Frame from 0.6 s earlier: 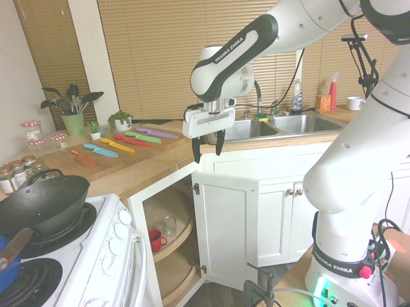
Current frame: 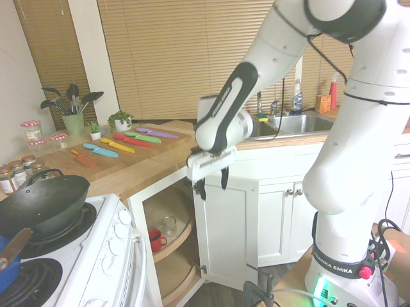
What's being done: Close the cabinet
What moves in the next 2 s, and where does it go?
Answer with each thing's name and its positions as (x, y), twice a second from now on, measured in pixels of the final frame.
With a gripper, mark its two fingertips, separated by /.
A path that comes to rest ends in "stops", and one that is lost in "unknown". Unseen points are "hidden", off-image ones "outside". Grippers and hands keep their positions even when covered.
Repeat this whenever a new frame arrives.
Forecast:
robot gripper: (204, 200)/(224, 189) (218, 182)/(236, 174) (232, 164)/(248, 159) (240, 169)/(255, 166) (234, 180)/(247, 178)

